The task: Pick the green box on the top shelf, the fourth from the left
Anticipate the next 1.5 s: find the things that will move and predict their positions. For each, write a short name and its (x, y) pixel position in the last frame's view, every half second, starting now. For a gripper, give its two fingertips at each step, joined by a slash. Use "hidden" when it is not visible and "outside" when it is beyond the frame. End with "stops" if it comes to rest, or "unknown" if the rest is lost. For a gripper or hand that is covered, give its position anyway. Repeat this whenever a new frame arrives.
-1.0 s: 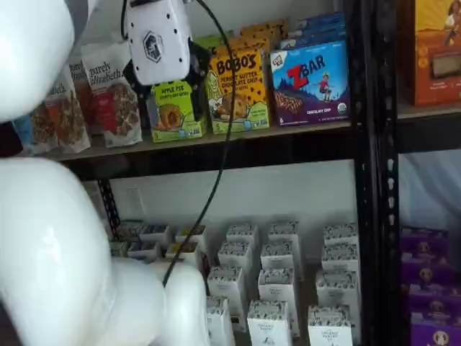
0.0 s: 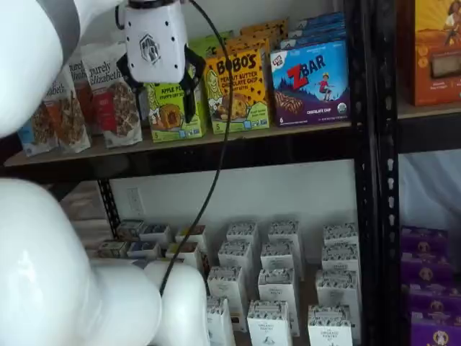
white gripper with black fingers: (143, 125)/(188, 123) (140, 119)/(185, 118) (140, 112)/(183, 111) (142, 103)/(182, 100)

